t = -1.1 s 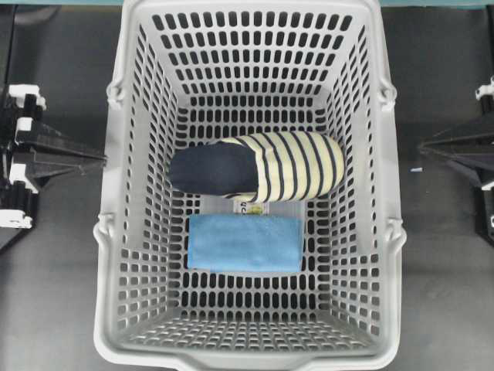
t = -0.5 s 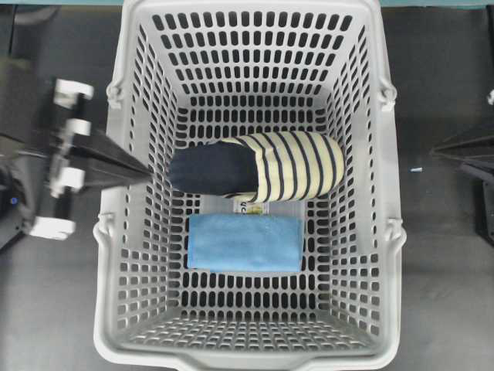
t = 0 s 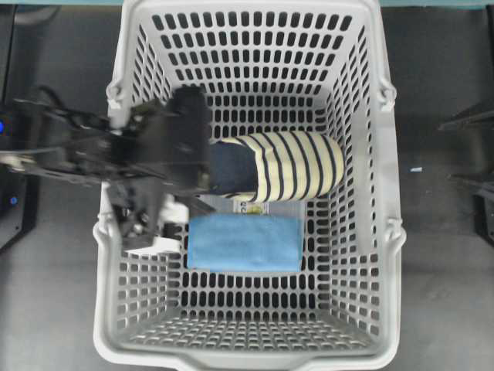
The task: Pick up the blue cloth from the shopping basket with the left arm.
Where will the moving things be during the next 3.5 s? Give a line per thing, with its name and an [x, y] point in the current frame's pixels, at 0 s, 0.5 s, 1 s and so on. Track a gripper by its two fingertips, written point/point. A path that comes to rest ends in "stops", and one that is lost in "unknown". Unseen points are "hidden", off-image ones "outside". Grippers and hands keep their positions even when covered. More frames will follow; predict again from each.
blue cloth: [245, 243] [245, 243] [245, 244] [250, 239] [252, 227] [248, 219] stops
robot's left gripper: [231, 181]/[229, 213] [258, 209]/[255, 267] [256, 219]/[254, 268] [270, 235]/[269, 248] [258, 203]/[258, 219] stops

